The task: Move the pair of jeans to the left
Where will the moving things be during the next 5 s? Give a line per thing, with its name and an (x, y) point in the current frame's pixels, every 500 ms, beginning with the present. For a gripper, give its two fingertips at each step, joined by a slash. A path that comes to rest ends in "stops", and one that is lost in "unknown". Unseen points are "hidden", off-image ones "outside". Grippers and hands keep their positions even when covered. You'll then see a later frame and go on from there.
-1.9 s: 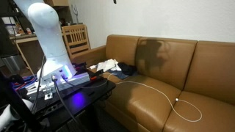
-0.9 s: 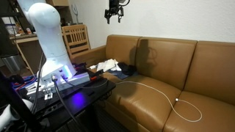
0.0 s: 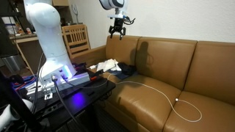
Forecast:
gripper: (120, 40)/(112, 38) (121, 44)/(112, 43) (121, 49)/(112, 47) (118, 59)/(110, 56) (118, 59)/(110, 57) (120, 66)/(113, 63) (120, 69)/(113, 67) (122, 70)/(116, 68) (124, 74)/(118, 73) stops

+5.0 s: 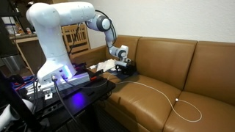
gripper: (124, 74)/(117, 72) (126, 76)/(120, 73) (125, 76)/(119, 73) (123, 77)/(117, 74) (122, 77)/(116, 74) (123, 78)/(117, 75) (123, 77)/(118, 74) (120, 79)/(115, 75) (119, 78)/(114, 74) (119, 77)/(115, 73) (121, 76)/(119, 75)

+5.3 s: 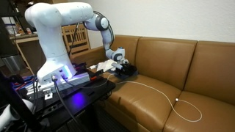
blue jeans: (123, 73) (121, 72) (120, 71) (118, 70) (115, 68) (113, 67) (109, 64) (108, 63) (107, 62) stops
black garment: (127, 69) (125, 68) (124, 67) (122, 66) (120, 65) (118, 65) (114, 64) (113, 63) (112, 63) stops
white cloth: (108, 66) (106, 66) (105, 66) (102, 66) (100, 66) (99, 66) (98, 66) stops
gripper: (121, 76)/(120, 75) (120, 75)/(120, 75) (115, 70)/(115, 70) (105, 63)/(105, 63) (100, 58)/(100, 59) (100, 57)/(100, 57) (96, 50)/(96, 50) (96, 51)/(96, 51) (97, 50)/(97, 50) (97, 48)/(97, 48) (98, 47)/(98, 48)

